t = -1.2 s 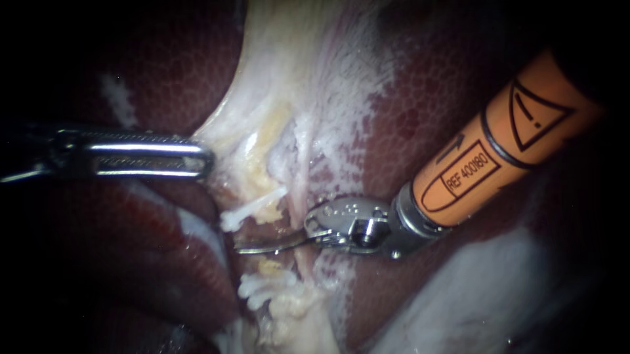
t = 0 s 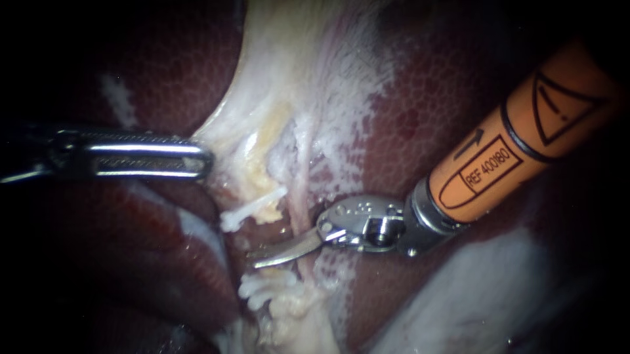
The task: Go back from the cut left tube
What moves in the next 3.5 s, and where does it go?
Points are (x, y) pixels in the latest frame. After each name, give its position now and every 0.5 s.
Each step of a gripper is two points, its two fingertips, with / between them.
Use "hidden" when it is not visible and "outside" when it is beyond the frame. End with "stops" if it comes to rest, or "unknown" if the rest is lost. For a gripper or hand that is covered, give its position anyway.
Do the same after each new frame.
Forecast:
pale gallbladder with clipped duct: (271, 106) (271, 106) (271, 106) (271, 106) (271, 106) (274, 105) (283, 103) (299, 104)
left gripper (forceps): (212, 152)/(211, 168) (211, 152)/(210, 168) (210, 152)/(209, 168) (210, 152)/(209, 168) (210, 151)/(209, 166) (215, 148)/(214, 163) (234, 145)/(233, 160) (272, 149)/(270, 163)
right gripper (scissors): (250, 263)/(254, 266) (241, 243)/(260, 276) (285, 236)/(302, 270) (331, 194)/(357, 249) (371, 170)/(395, 232) (381, 170)/(406, 233) stops

